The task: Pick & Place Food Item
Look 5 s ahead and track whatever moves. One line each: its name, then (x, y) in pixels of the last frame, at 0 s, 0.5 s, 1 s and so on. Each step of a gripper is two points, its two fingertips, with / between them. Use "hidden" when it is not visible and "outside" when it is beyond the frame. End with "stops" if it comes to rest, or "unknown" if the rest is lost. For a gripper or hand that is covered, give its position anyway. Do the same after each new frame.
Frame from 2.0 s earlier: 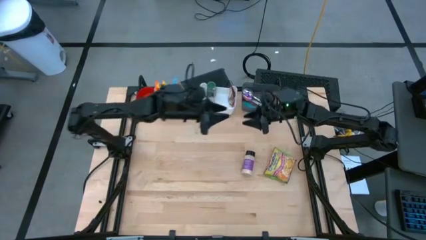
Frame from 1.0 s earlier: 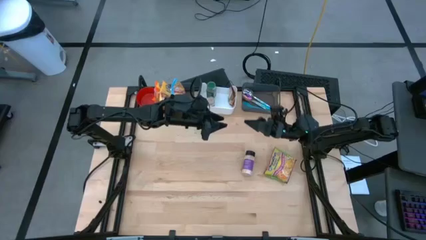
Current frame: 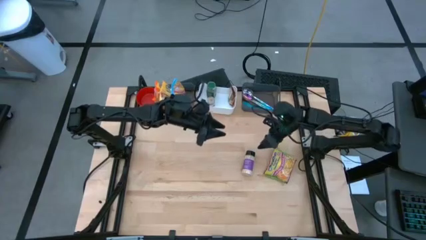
robot's left gripper: (225, 127)/(226, 134) (225, 114)/(228, 120) (224, 113)/(227, 119) (210, 137)/(212, 145) (210, 143)/(211, 152) stops
robot's right gripper: (257, 148)/(260, 144) (273, 152)/(276, 147) (260, 152)/(263, 147) (250, 157)/(257, 155) (246, 154)/(254, 152) (245, 152)/(253, 150) (243, 150)/(250, 147) (249, 159)/(260, 161) (244, 159)/(256, 161) (243, 154)/(254, 158) (242, 155)/(253, 160)

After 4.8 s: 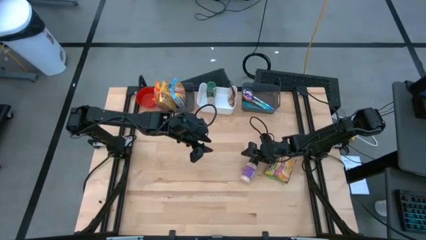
robot's right gripper: (241, 154)/(252, 159) (244, 155)/(255, 159) (247, 157)/(259, 160) (242, 173)/(256, 178) (239, 172)/(254, 178) (239, 173)/(254, 179) (237, 178)/(252, 184) (237, 177)/(252, 183) (237, 178)/(252, 184) (238, 178)/(252, 184) (241, 179)/(248, 183)

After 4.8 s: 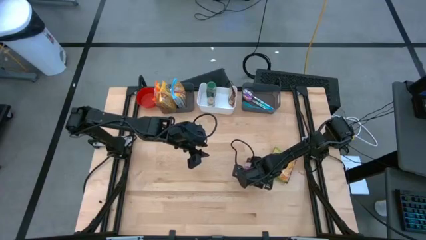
spice bottle with purple label: (245, 171) (245, 165) (244, 159) (242, 145) (238, 129) (244, 129) stops
robot's left gripper: (207, 146)/(209, 155) (207, 146)/(209, 155) (208, 143)/(210, 152) (220, 131)/(221, 138) (231, 117)/(231, 123) (245, 125)/(244, 131) (245, 126)/(244, 132) (245, 129)/(245, 136) stops
robot's right gripper: (241, 179)/(249, 183) (240, 177)/(247, 180) (237, 171)/(245, 172) (234, 155)/(241, 153) (233, 141)/(237, 136) (233, 140)/(236, 134) (234, 135)/(237, 129) stops

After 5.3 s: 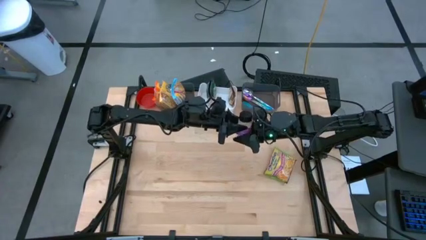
spice bottle with purple label: (244, 126) (243, 132) (238, 129) (235, 129) (233, 133) (232, 136) (232, 136) (232, 136) (232, 136) (235, 119) (223, 109)
robot's left gripper: (247, 130)/(247, 136) (246, 133)/(246, 139) (239, 123)/(239, 130) (237, 125)/(237, 131) (236, 129)/(236, 135) (235, 132)/(235, 138) (235, 132)/(235, 138) (235, 132)/(235, 138) (234, 130)/(234, 140) (217, 118)/(217, 126) (197, 94)/(197, 103)
robot's right gripper: (232, 135)/(235, 130) (231, 140)/(235, 133) (235, 139)/(238, 132) (243, 128)/(245, 121) (239, 132)/(239, 123) (234, 133)/(233, 125) (233, 132)/(232, 126) (232, 131)/(232, 126) (232, 131)/(232, 126) (236, 114)/(236, 109) (222, 105)/(224, 100)

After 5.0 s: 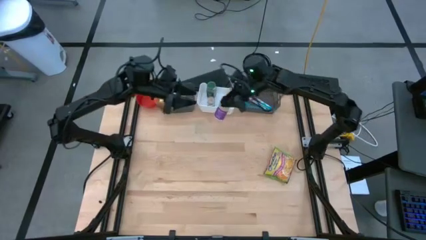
spice bottle with purple label: (223, 109) (218, 95) stops
robot's left gripper: (197, 94)/(197, 103) (197, 98)/(196, 108) (198, 85)/(197, 95) (198, 80)/(197, 90) stops
robot's right gripper: (222, 105)/(224, 100) (215, 94)/(218, 88) (220, 88)/(223, 82) (218, 91)/(221, 84) (217, 96)/(219, 89) (218, 99)/(221, 92) (217, 97)/(220, 91) (216, 98)/(219, 92) (217, 98)/(221, 89) (215, 88)/(220, 79) (218, 86)/(220, 83)

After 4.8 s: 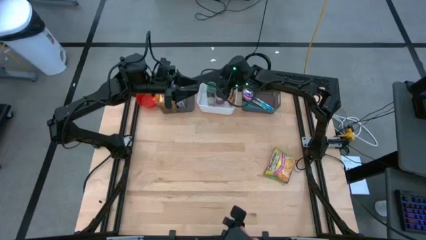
robot's left gripper: (198, 82)/(198, 91) (198, 82)/(198, 91) (201, 84)/(201, 93) (203, 86)/(204, 95) (204, 86)/(204, 95) (204, 86)/(204, 95) (204, 86)/(204, 95) (203, 86)/(204, 94) (203, 86)/(204, 94) (203, 90)/(203, 99) (207, 117)/(204, 128)
robot's right gripper: (217, 87)/(221, 81) (220, 86)/(220, 85) (221, 93)/(221, 93) (220, 94)/(220, 94) (221, 96)/(221, 96) (224, 100)/(224, 100) (223, 98)/(223, 98) (222, 95)/(222, 95) (222, 87)/(222, 87) (226, 82)/(228, 79) (218, 120)/(222, 114)

